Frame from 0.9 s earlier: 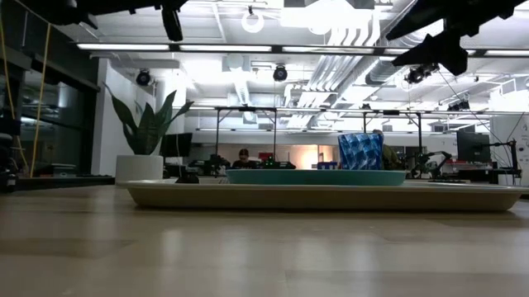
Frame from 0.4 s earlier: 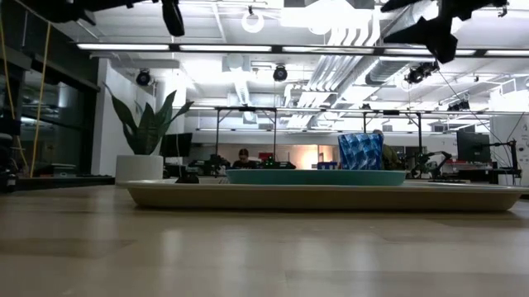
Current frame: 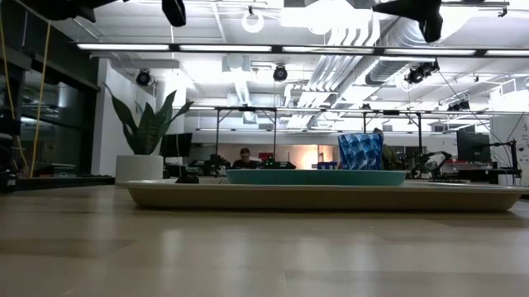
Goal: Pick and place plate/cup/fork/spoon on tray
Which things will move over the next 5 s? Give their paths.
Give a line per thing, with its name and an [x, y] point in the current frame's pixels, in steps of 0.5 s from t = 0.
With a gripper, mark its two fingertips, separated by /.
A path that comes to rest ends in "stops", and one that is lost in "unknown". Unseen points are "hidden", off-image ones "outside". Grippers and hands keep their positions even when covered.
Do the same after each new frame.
robot's left gripper: outside outside outside outside [131, 2]/[131, 2] [128, 42]/[128, 42] [128, 43]/[128, 43] [129, 57]/[129, 57] stops
robot's right gripper: outside/[373, 10] outside outside outside outside outside outside outside [435, 4]/[434, 5] [436, 47]/[435, 47] [424, 70]/[424, 70]

